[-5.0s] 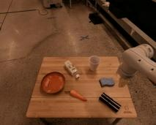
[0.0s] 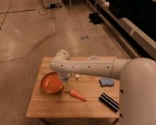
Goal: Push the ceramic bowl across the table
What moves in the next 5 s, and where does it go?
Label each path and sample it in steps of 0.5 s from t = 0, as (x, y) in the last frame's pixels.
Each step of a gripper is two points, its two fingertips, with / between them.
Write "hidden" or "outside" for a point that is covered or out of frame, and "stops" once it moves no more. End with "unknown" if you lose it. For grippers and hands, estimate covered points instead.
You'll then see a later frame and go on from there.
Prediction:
robot's right gripper: (67, 91)/(63, 79) (67, 92)/(63, 80) (68, 92)/(64, 81) (69, 93)/(65, 81) (70, 93)/(66, 82) (71, 93)/(67, 82) (72, 93)/(68, 82) stops

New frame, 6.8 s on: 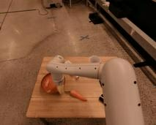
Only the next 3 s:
orange ceramic bowl: (53, 83) (53, 83) (53, 83) (54, 83) (55, 83) (57, 83) (58, 83)
orange carrot: (77, 95) (77, 95) (77, 95) (78, 95) (79, 96) (80, 96) (81, 96)
robot's right gripper: (61, 95)/(55, 86) (65, 95)/(59, 86) (66, 95)/(60, 86) (67, 96)/(61, 86) (69, 96)/(63, 87) (71, 96)/(65, 87) (73, 96)/(66, 87)

